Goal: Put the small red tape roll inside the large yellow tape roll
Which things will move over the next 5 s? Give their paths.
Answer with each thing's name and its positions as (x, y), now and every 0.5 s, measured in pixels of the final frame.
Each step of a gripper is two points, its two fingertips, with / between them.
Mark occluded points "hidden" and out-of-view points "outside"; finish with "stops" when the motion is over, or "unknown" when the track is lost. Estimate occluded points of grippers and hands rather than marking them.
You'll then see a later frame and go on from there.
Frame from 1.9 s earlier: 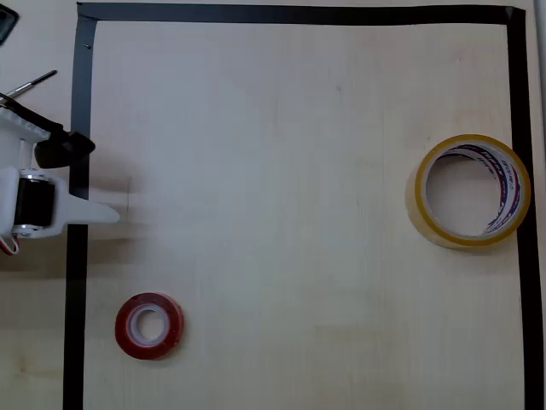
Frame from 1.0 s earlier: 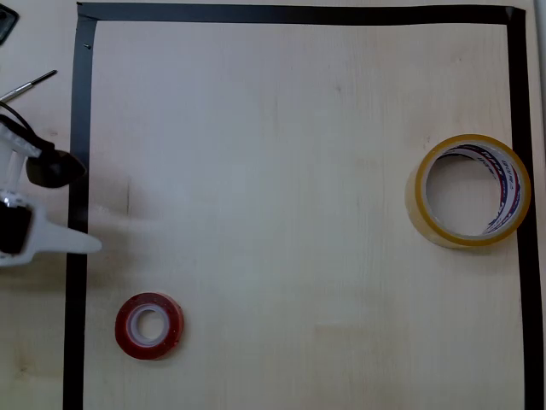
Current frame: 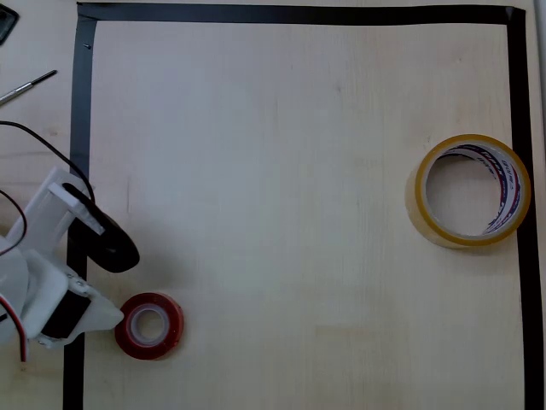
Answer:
small red tape roll: (149, 326) (149, 326) (149, 326) (149, 326) (155, 330) (157, 333) (156, 332) (152, 329) (141, 319) (179, 261) (244, 196)
gripper: (118, 310)/(121, 314) (124, 297)/(133, 305) (111, 291)/(124, 302) (110, 296)/(129, 313) (121, 309)/(138, 325) (131, 313)/(134, 316) (126, 310)/(142, 325) (123, 303)/(143, 321) (123, 304)/(131, 310) (168, 254)/(176, 258) (242, 194)/(247, 195)

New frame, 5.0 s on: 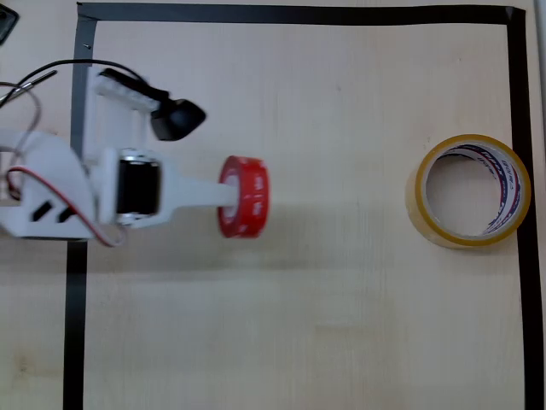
small red tape roll: (244, 196) (328, 180) (368, 184) (407, 188) (430, 183) (446, 181) (458, 191) (459, 197) stops
gripper: (242, 194)/(247, 195) (322, 177)/(328, 179) (360, 167)/(366, 168) (397, 183)/(404, 185) (431, 175)/(438, 176) (438, 175)/(445, 176) (436, 179)/(447, 182) (434, 180)/(441, 183) (338, 166)/(338, 166) (224, 168)/(224, 168) (151, 187)/(151, 187)

